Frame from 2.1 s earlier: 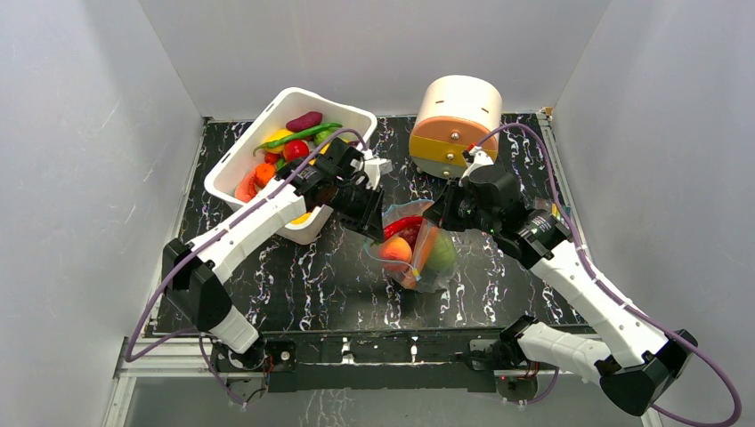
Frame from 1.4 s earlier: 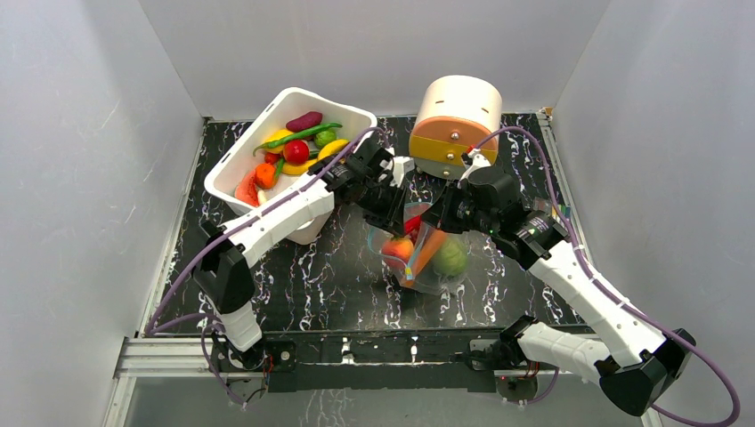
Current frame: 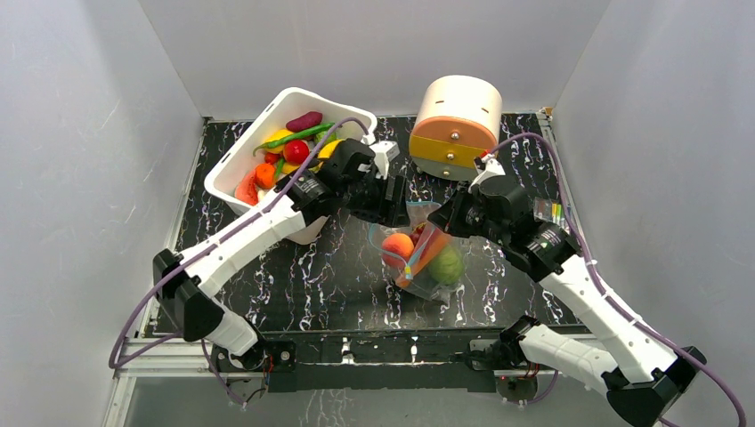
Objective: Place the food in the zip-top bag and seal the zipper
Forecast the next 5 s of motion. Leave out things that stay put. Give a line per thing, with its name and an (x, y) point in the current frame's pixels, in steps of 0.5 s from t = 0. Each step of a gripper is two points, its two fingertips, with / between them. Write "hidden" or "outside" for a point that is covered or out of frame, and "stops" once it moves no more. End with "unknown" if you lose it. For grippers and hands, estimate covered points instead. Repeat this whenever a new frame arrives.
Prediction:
clear zip-top bag: (419, 250) (420, 252) (421, 254) (421, 254) (421, 253) (420, 252) (420, 252) (420, 252) (420, 249) (429, 244) (438, 239)
red chili pepper: (425, 237) (428, 241) (429, 244) (428, 244) (427, 244) (426, 243) (426, 243) (426, 243) (429, 240) (438, 236) (446, 232)
long green chili pepper: (280, 165) hidden hidden hidden hidden hidden hidden (281, 157) (282, 158) (305, 165) (328, 172)
robot's left gripper: (384, 215)/(408, 222) (343, 179)/(377, 186) (298, 161)/(319, 160) (268, 165)/(287, 165) (268, 174)/(277, 176) (272, 175)/(277, 176) (276, 175)/(276, 176) (272, 173)/(273, 173) (267, 179)/(268, 179) (267, 178)/(268, 178) (305, 191)/(305, 191)
robot's right gripper: (430, 216)/(430, 216) (438, 219)/(438, 219) (436, 224)/(436, 224) (434, 223)/(434, 223) (432, 222)/(432, 222) (431, 220)/(431, 220) (431, 220)/(431, 220) (431, 220)/(431, 220) (436, 216)/(436, 216) (445, 212)/(445, 212) (456, 205)/(456, 205)

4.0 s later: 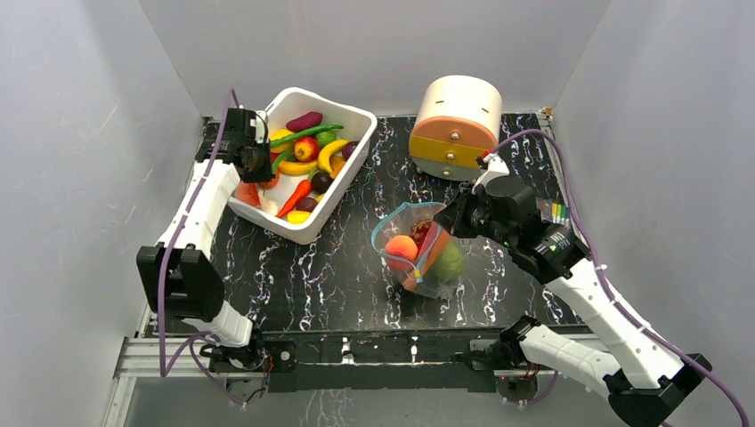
clear zip-top bag: (420, 249) (429, 244) (438, 239) (443, 238) (446, 236) (444, 235) (430, 234) (415, 233) (411, 235) (412, 237) (418, 237)
red chili pepper: (429, 239) (438, 235) (447, 231) (452, 226) (454, 224) (449, 223) (436, 223) (421, 223) (416, 225) (414, 226) hidden
long green chili pepper: (282, 158) (305, 165) (329, 172) (367, 187) (380, 194) (389, 203) (393, 206) (397, 207) (403, 210) (410, 213) (417, 216)
robot's left gripper: (267, 179)/(267, 179) (268, 178)/(268, 178) (306, 192)/(306, 192) (333, 206)/(333, 206) (341, 211)/(341, 211) (348, 218)/(348, 218) (352, 221)/(352, 221) (359, 219)/(359, 219) (373, 215)/(373, 215) (388, 217)/(388, 217) (400, 220)/(401, 220)
robot's right gripper: (436, 216)/(436, 216) (445, 212)/(445, 212) (456, 205)/(456, 205) (464, 205)/(464, 205) (466, 200)/(466, 200) (461, 199)/(461, 199) (448, 194)/(448, 194) (430, 197)/(430, 197) (421, 201)/(421, 201) (416, 202)/(416, 202) (415, 204)/(415, 204)

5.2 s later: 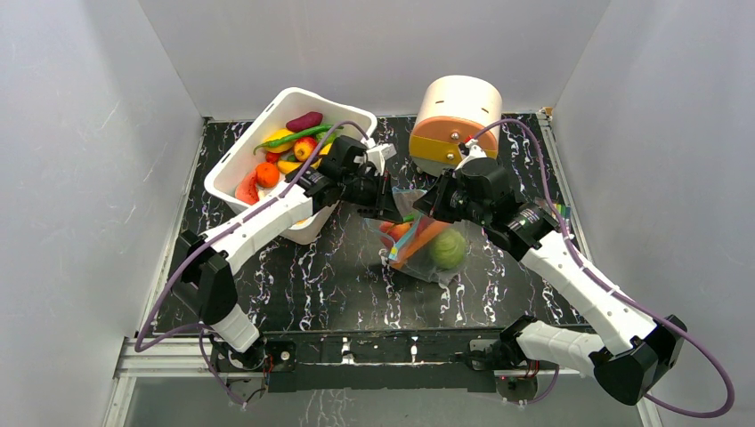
clear zip-top bag: (420, 237) (418, 235) (411, 236) (394, 243) (405, 238) (411, 237) (415, 239) stops
red chili pepper: hidden hidden hidden (396, 229) (405, 223) (412, 222) (417, 225) stops
long green chili pepper: (418, 218) hidden hidden hidden (410, 233) (415, 228) (420, 233) stops
robot's left gripper: (402, 221)/(402, 221) (406, 219)/(406, 219) (409, 222)/(410, 222) (409, 226)/(411, 226) (389, 210)/(405, 212) (380, 209)/(396, 214) (364, 221)/(381, 226) (353, 197)/(370, 201) (299, 157)/(322, 157) (257, 167)/(278, 163) (257, 172)/(277, 168)
robot's right gripper: (415, 204)/(415, 204) (411, 204)/(411, 204) (402, 209)/(402, 209) (402, 209)/(402, 209) (408, 206)/(408, 206) (416, 204)/(416, 204) (425, 201)/(425, 201) (432, 208)/(432, 208) stops

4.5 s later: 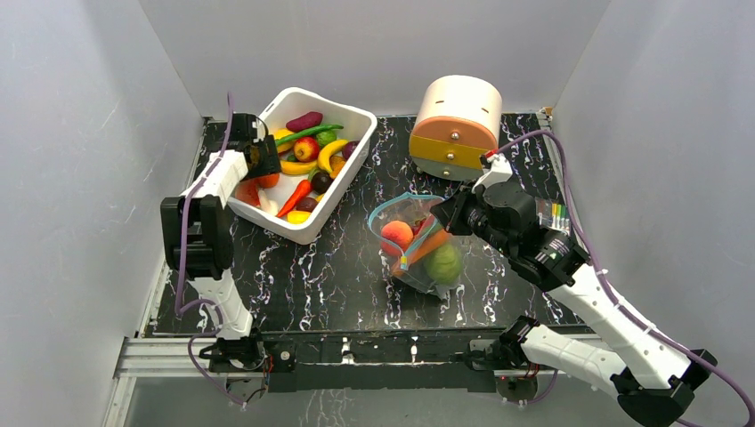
orange tangerine: (268, 177) (268, 176) (269, 175) (269, 175) (268, 175) (269, 178) (271, 173) (287, 169) (324, 174) (361, 183) (395, 206)
robot's left gripper: (255, 176)/(275, 172) (257, 172)/(278, 168) (257, 172)/(279, 168) (257, 171)/(278, 168) (258, 173)/(274, 171) (260, 177)/(276, 174) (256, 166)/(273, 162) (270, 171)/(286, 167) (309, 172)/(322, 170) (358, 187)/(369, 189) (387, 206)/(398, 210)

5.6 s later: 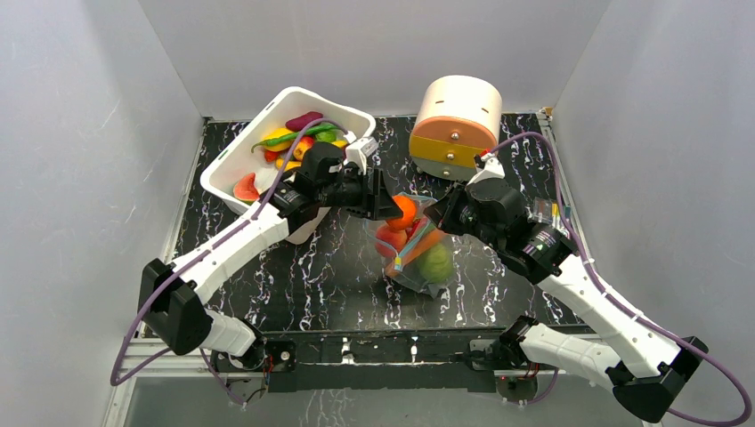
clear zip-top bag: (413, 243) (416, 244) (416, 242) (416, 239) (424, 234) (424, 234) (424, 233) (425, 237) (428, 239) stops
long green chili pepper: (420, 235) (421, 235) (422, 231) (424, 227) (434, 221) (436, 220) (436, 220) (435, 233) (435, 243) hidden hidden
orange tangerine: (400, 212) (403, 218) (407, 214) (412, 210) (420, 200) (422, 200) (424, 201) (437, 215) (449, 226) (450, 230) (450, 234)
robot's left gripper: (389, 210)/(401, 214) (391, 216)/(407, 220) (386, 208)/(407, 214) (375, 207)/(389, 219) (385, 233)/(391, 237) (399, 233)/(404, 236) (402, 240)/(402, 240) (396, 238)/(396, 238) stops
robot's right gripper: (426, 210)/(426, 210) (424, 211)/(424, 211) (423, 207)/(423, 207) (434, 202)/(434, 202) (441, 194)/(441, 194) (442, 192)/(442, 192) (443, 196)/(443, 196) (455, 208)/(462, 215) (453, 209)/(469, 202) (412, 229)/(421, 212) (402, 238)/(408, 217)

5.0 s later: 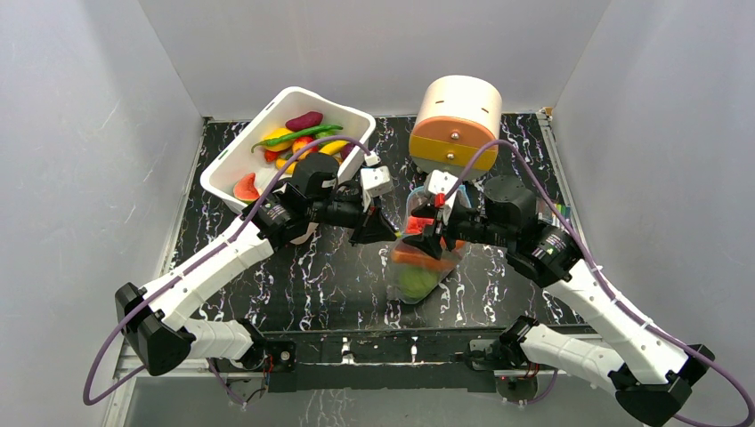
robot's left gripper: (397, 237)/(397, 237) (397, 239)/(397, 239) (396, 239)/(396, 240) (390, 235)/(393, 251) (396, 244)/(396, 244) (396, 245)/(396, 245) (396, 246)/(396, 246) (388, 248)/(388, 248) (394, 243)/(396, 257) (401, 246)/(401, 247) (395, 245)/(395, 245)
robot's right gripper: (403, 237)/(409, 216) (397, 245)/(399, 227) (398, 239)/(398, 239) (402, 241)/(402, 241) (399, 239)/(399, 239) (398, 242)/(398, 235) (396, 238)/(396, 238) (404, 240)/(404, 240) stops

